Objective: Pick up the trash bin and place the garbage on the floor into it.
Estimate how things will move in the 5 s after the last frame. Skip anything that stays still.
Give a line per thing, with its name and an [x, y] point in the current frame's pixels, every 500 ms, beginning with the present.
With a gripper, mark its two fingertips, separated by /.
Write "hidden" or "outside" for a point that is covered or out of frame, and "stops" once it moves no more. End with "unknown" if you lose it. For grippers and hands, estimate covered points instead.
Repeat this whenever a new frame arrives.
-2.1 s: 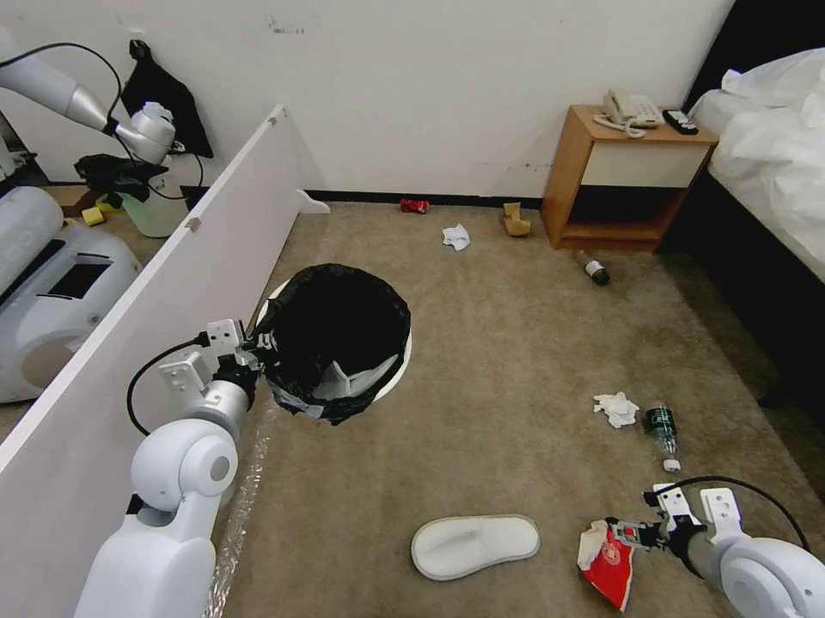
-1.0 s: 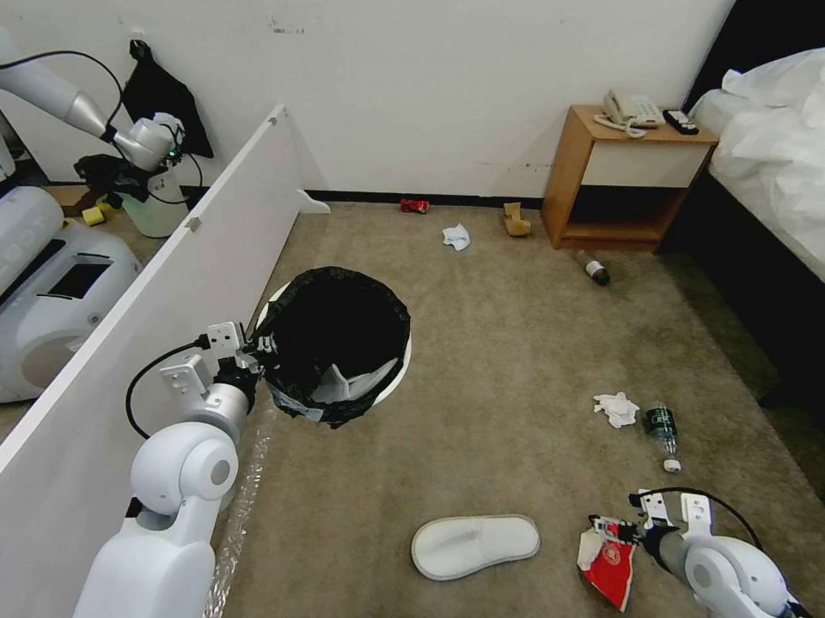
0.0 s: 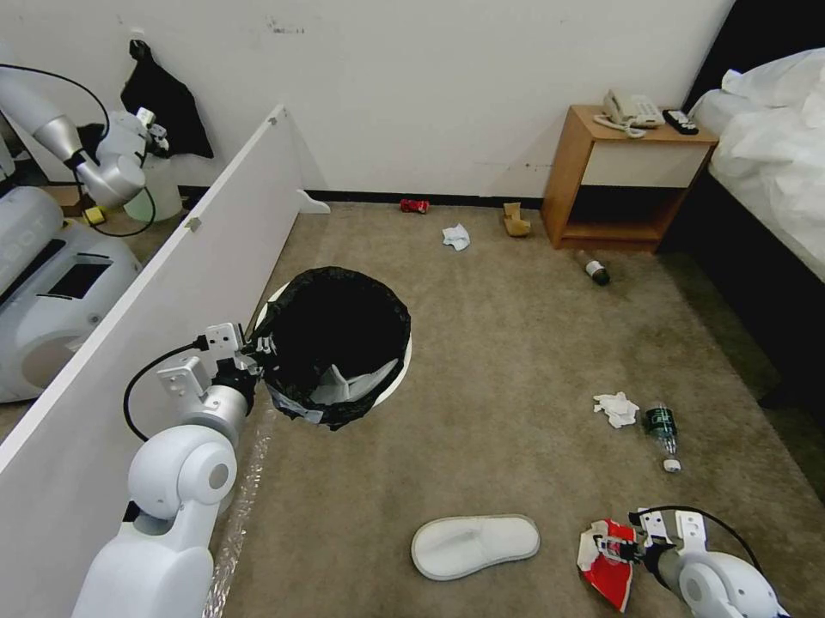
white trash bin with black liner: [336, 348] [336, 345] [337, 350] [338, 356] [339, 362] [362, 373] [385, 384] [407, 395] [452, 403] [495, 399] [503, 397]
red and white paper wrapper: [607, 563] [616, 566] [611, 511] [603, 441] [596, 371] [572, 338] [549, 306] [526, 273] [523, 300] [521, 321] [518, 324]
robot's left gripper: [268, 327]/[270, 327] [268, 325]/[271, 325] [270, 325]/[272, 324] [269, 326]/[272, 325] [273, 340]/[276, 339] [290, 358]/[292, 357] [315, 370]/[317, 369] [345, 368]/[347, 368] [394, 369]/[396, 368] [434, 358]/[436, 358] [442, 357]/[444, 356]
robot's right gripper: [644, 544]/[596, 537] [628, 540]/[606, 537] [620, 534]/[620, 534] [621, 531]/[621, 531] [607, 382]/[607, 382] [589, 284]/[589, 284] [553, 270]/[553, 270] [534, 259]/[534, 259] [529, 290]/[529, 290] [526, 309]/[526, 310] [523, 311]/[523, 313]

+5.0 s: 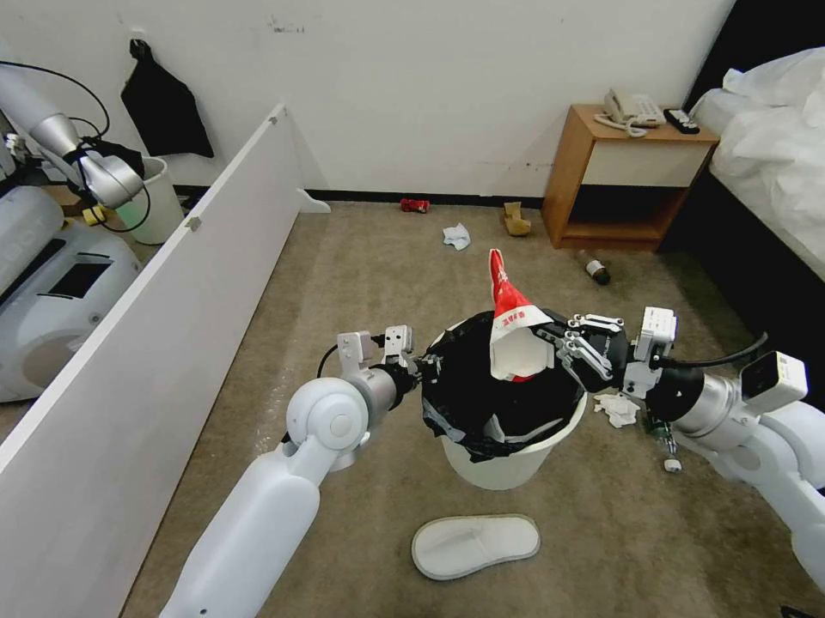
white trash bin with black liner: [503, 397] [500, 403] [495, 403] [490, 403] [485, 400] [489, 400] [489, 402] [485, 404] [451, 379] [414, 360] [404, 364]
red and white paper wrapper: [518, 324] [512, 355] [518, 380] [525, 406] [516, 394] [494, 399] [481, 407] [474, 416] [445, 390] [411, 373] [402, 377]
robot's left gripper: [442, 357]/[444, 356] [440, 360]/[442, 360] [436, 361]/[438, 360] [431, 363]/[433, 362] [425, 360]/[427, 360] [428, 361]/[431, 361] [430, 363]/[432, 363] [424, 364]/[426, 364] [395, 345]/[397, 345] [354, 331]/[356, 330] [344, 335]/[346, 335]
robot's right gripper: [523, 311]/[523, 313] [528, 295]/[514, 327] [542, 285]/[516, 341] [537, 324]/[511, 373] [544, 322]/[509, 359] [550, 317]/[511, 343] [553, 328]/[512, 339] [553, 326]/[510, 338] [577, 238]/[532, 261] [628, 227]/[578, 244] [594, 293]/[547, 312]

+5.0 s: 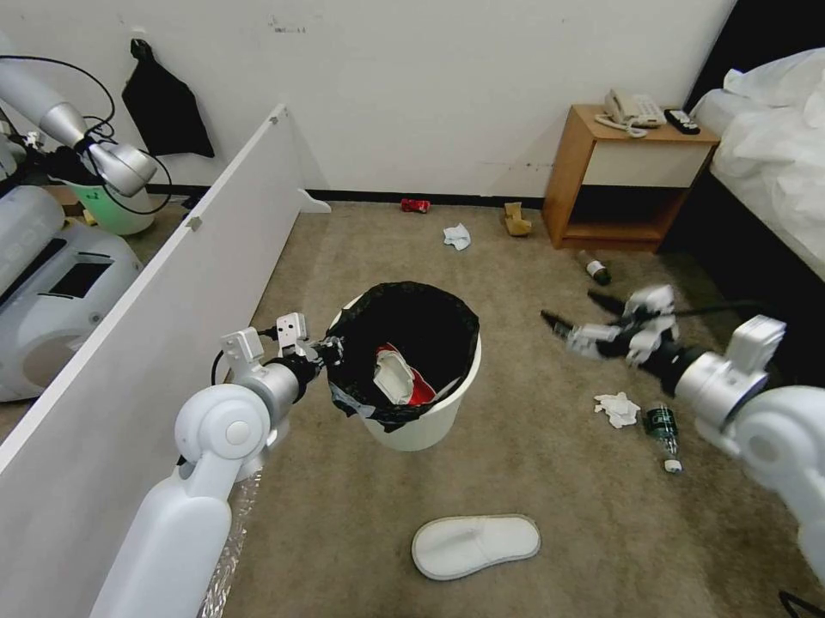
robot's right gripper: [594, 293]/[547, 312] [558, 380]/[526, 415] [530, 422]/[507, 463] [516, 456]/[508, 505] [489, 471]/[487, 523] [471, 481]/[471, 533] [481, 489]/[481, 537] [479, 491]/[477, 537] [476, 511]/[474, 559] [481, 518]/[479, 566] [467, 518]/[465, 566]

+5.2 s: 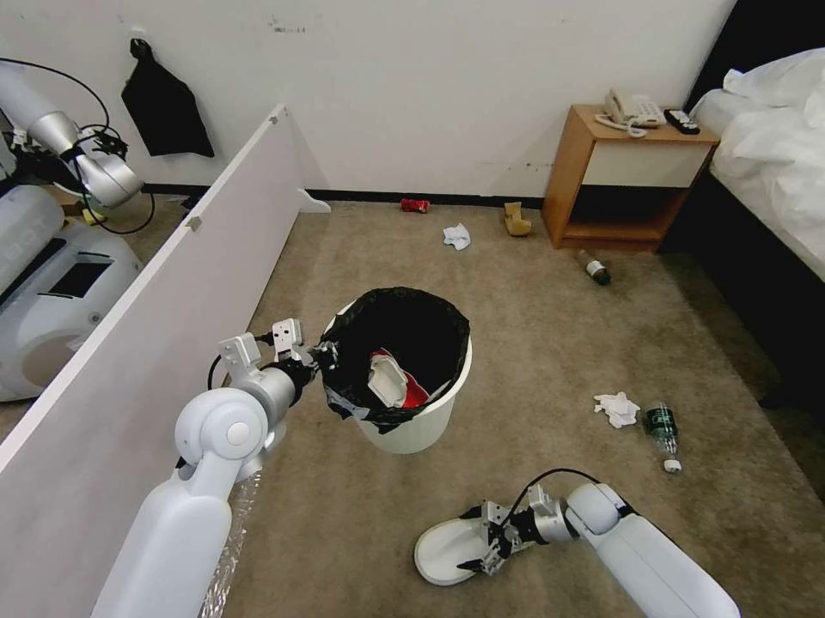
white trash bin with black liner: [397, 368] [396, 367] [395, 366] [394, 366] [394, 366] [393, 365] [389, 365] [390, 369] [418, 382] [486, 390] [538, 381]
red and white paper wrapper: [397, 380] [396, 379] [395, 379] [394, 378] [394, 378] [393, 377] [389, 377] [389, 382] [414, 394] [475, 400] [525, 391]
white slipper: [472, 547] [472, 552] [473, 558] [479, 553] [487, 527] [513, 465] [547, 400] [549, 328] [523, 261] [488, 255] [481, 272]
robot's left gripper: [337, 341]/[339, 340] [335, 341]/[337, 340] [335, 340]/[337, 339] [335, 338]/[337, 338] [335, 339]/[337, 339] [333, 340]/[335, 339] [328, 339]/[330, 338] [325, 342]/[327, 342] [344, 348]/[346, 347] [425, 356]/[427, 356] [478, 341]/[480, 341]
robot's right gripper: [464, 519]/[462, 567] [461, 519]/[458, 563] [462, 528]/[460, 546] [471, 530]/[471, 530] [475, 522]/[475, 522] [498, 444]/[498, 444] [548, 379]/[548, 379] [560, 311]/[560, 311] [561, 223]/[561, 223] [527, 230]/[527, 231] [523, 247]/[523, 248]

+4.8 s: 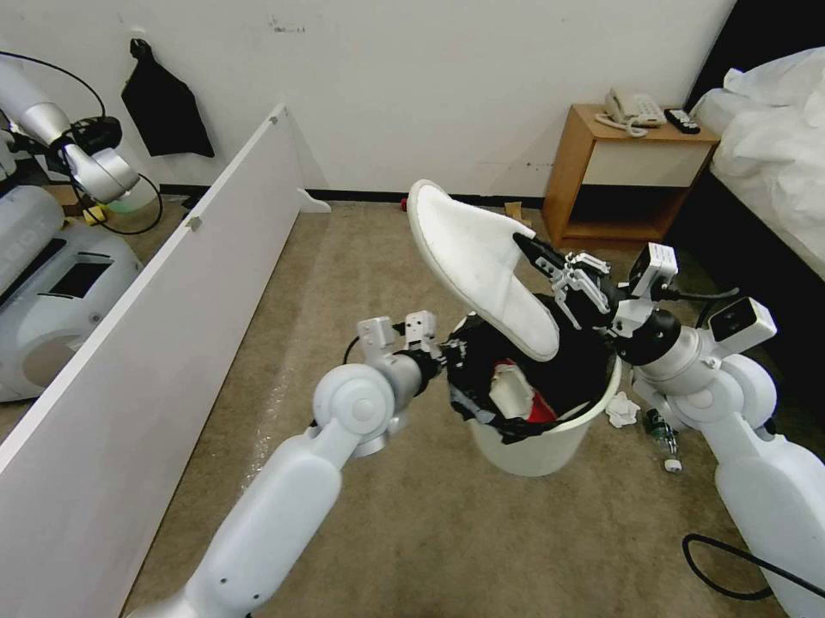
white trash bin with black liner: [534, 385] [545, 376] [533, 373] [528, 374] [523, 373] [519, 371] [486, 366] [445, 360] [414, 353] [399, 343] [386, 337]
red and white paper wrapper: [520, 393] [534, 388] [522, 383] [517, 386] [512, 385] [508, 384] [475, 379] [435, 373] [406, 366] [391, 359] [378, 354]
white slipper: [481, 267] [482, 279] [480, 278] [484, 282] [491, 310] [497, 337] [467, 338] [427, 332] [398, 325] [383, 317] [369, 312]
robot's left gripper: [464, 343]/[466, 343] [480, 337]/[482, 336] [463, 336]/[465, 335] [462, 336]/[464, 336] [458, 337]/[460, 337] [453, 335]/[455, 335] [425, 331]/[427, 330] [381, 332]/[383, 331] [351, 326]/[353, 325] [339, 319]/[341, 318] [321, 313]/[323, 312]
robot's right gripper: [523, 239]/[523, 239] [522, 252]/[522, 252] [520, 251]/[520, 251] [523, 249]/[523, 250] [525, 241]/[515, 261] [535, 271]/[510, 309] [561, 232]/[529, 266] [600, 209]/[554, 229] [631, 279]/[576, 281] [670, 335]/[613, 329] [675, 324]/[617, 319]

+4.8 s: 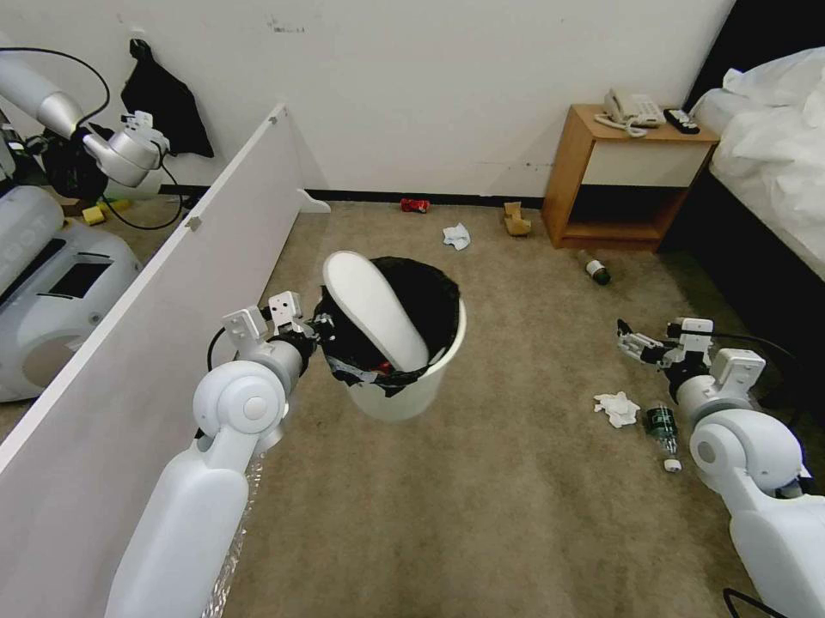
robot's right gripper: [679, 327]/[621, 321] [668, 323]/[610, 319] [665, 321]/[608, 317] [663, 318]/[606, 314] stops

